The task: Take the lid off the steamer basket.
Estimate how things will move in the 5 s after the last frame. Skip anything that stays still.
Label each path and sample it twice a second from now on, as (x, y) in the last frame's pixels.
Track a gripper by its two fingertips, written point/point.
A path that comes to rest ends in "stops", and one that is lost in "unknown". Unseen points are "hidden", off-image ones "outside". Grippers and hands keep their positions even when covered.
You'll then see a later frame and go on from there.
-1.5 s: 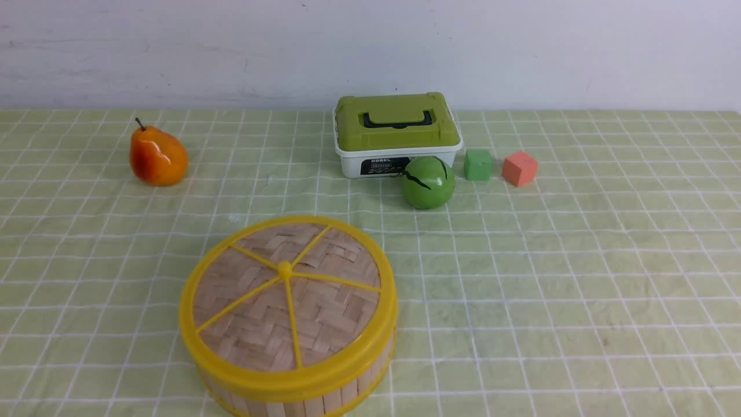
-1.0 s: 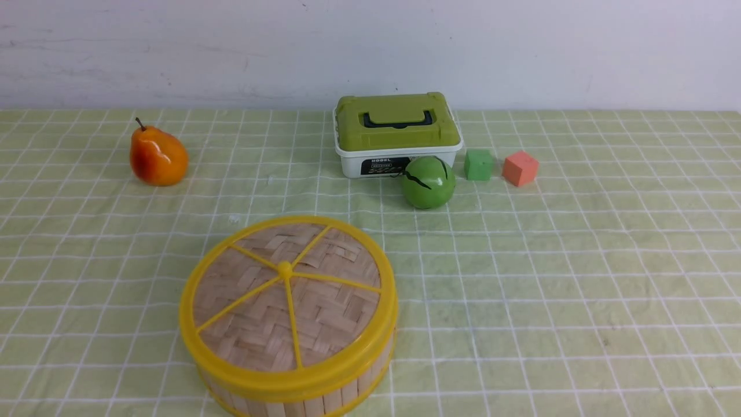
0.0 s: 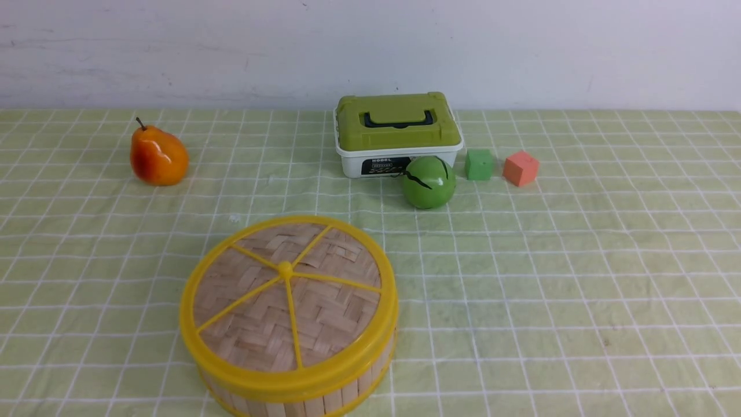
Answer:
yellow-rimmed woven steamer lid: (288, 303) (288, 303) (288, 303) (288, 303) (288, 303) (288, 303) (288, 303) (290, 301) (293, 295) (333, 261) (502, 175)
robot's right gripper: outside outside outside outside outside (466, 134)/(468, 132) (292, 240)/(316, 217) (277, 291)/(307, 261) (273, 276)/(287, 263) (297, 225)/(304, 218) (549, 151)/(558, 144)

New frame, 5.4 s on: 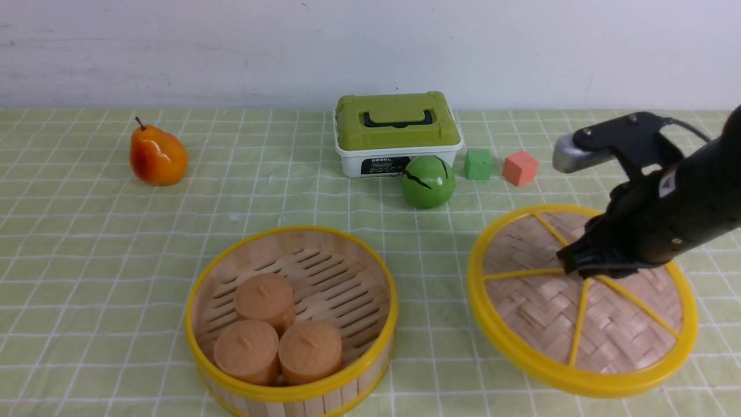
yellow-rimmed woven steamer lid: (582, 299) (560, 318) (546, 329) stops
robot's right gripper: (580, 262)/(589, 259) (538, 303)/(553, 299) (607, 200)/(654, 184) outside outside outside outside outside stops

